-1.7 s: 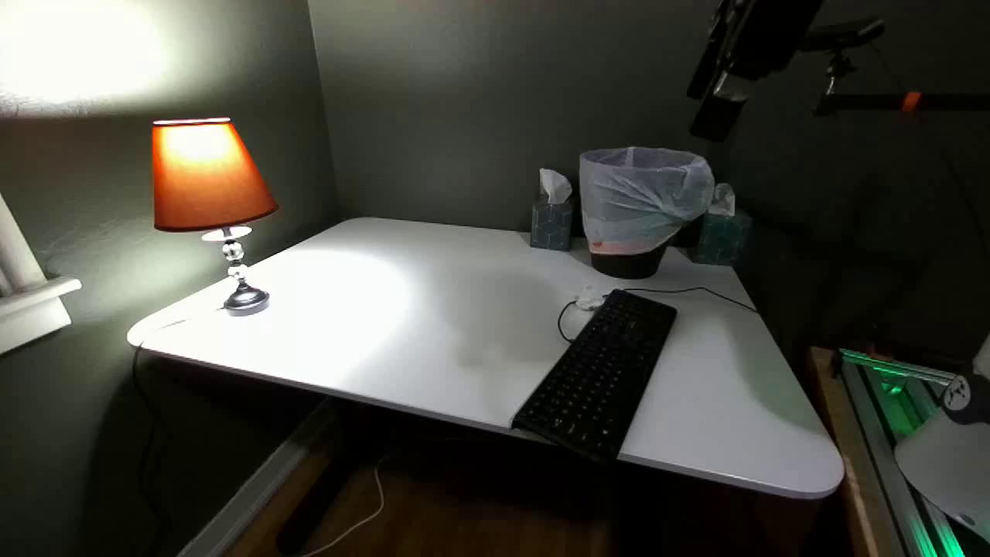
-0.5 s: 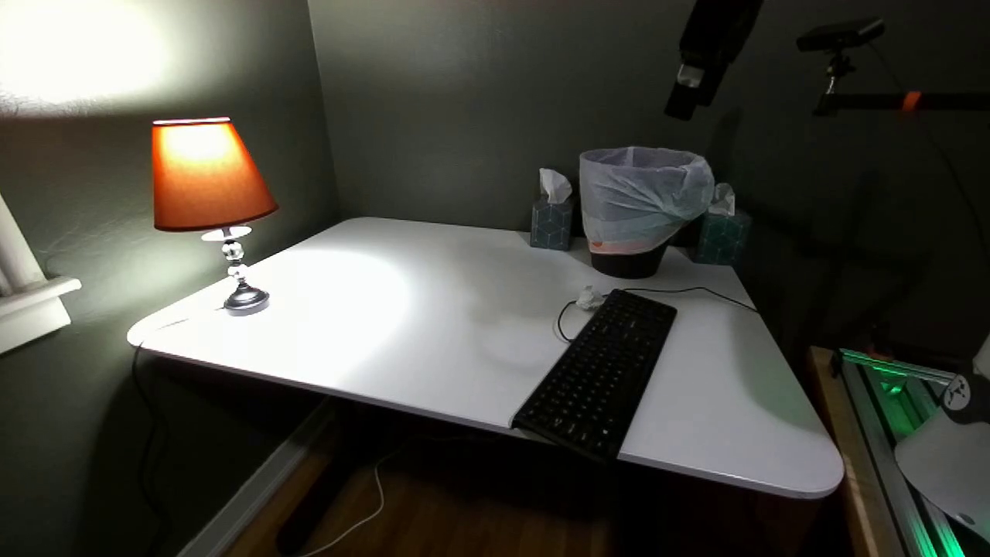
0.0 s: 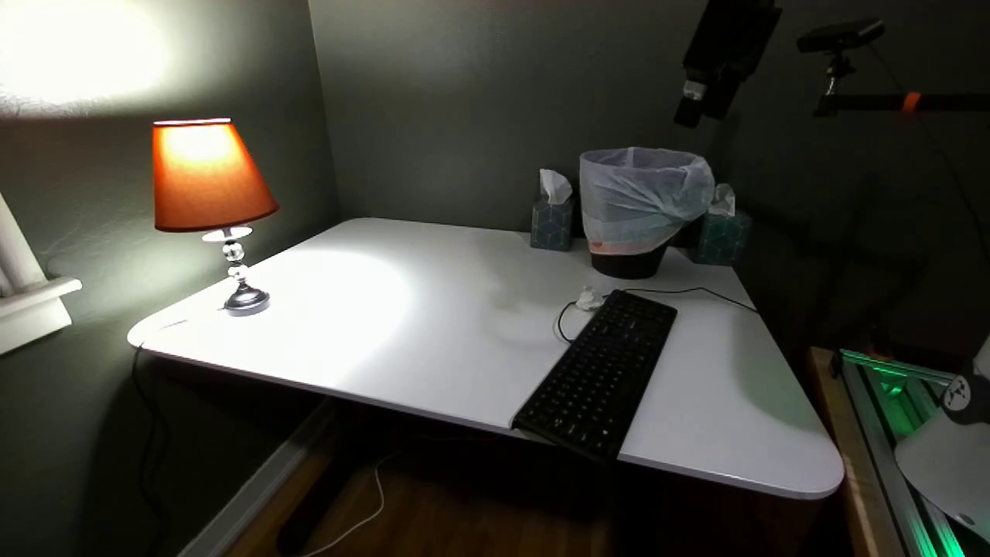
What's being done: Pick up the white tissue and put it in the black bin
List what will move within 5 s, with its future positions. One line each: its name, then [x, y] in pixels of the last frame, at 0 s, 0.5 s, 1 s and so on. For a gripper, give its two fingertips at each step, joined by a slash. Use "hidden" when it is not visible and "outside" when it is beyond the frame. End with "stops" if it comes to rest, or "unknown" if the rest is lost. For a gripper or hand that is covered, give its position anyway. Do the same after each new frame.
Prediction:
gripper: [709, 118]/[683, 127] [709, 117]/[682, 125] [704, 116]/[671, 118] [695, 141]/[665, 151] [677, 160]/[653, 176] [675, 162]/[652, 178] [676, 190]/[662, 209] [651, 207]/[642, 226] [634, 233]/[625, 251] [630, 237]/[621, 255] [621, 241]/[610, 259]

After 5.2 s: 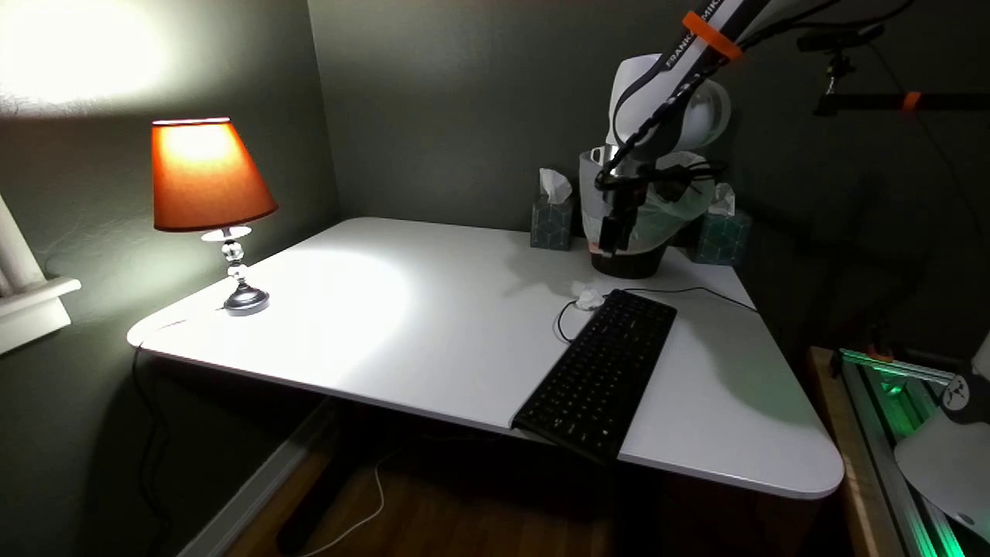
white crumpled tissue: [589, 299] [589, 299] [589, 299] [589, 299] [588, 299] [585, 296] [576, 283] [571, 264] [577, 229] [583, 188] [597, 151]
gripper: [620, 249]/[608, 267] [622, 263]/[607, 280] [614, 274]/[598, 290] [607, 281]/[591, 296] [596, 293]/[590, 299] [586, 298]/[585, 299] [573, 290]/[571, 291] [575, 263]/[573, 264] [580, 229]/[578, 230] [587, 185]/[585, 186] [606, 140]/[603, 141]

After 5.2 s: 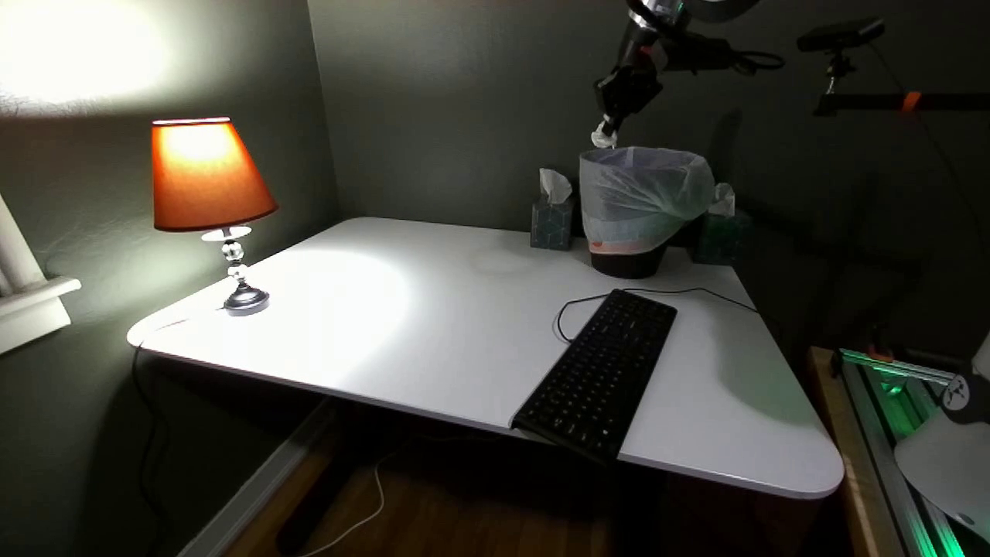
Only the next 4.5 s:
white crumpled tissue: [603, 136] [613, 126] [627, 107] [634, 97] hidden hidden hidden hidden hidden hidden
gripper: [610, 133]/[607, 133] [613, 128]/[610, 128] [635, 103]/[632, 103] [647, 90]/[634, 89] [657, 85]/[620, 81] [663, 88]/[622, 86] [684, 94]/[643, 98] [699, 108]/[664, 118] [693, 117]/[669, 132] [675, 130]/[659, 145]

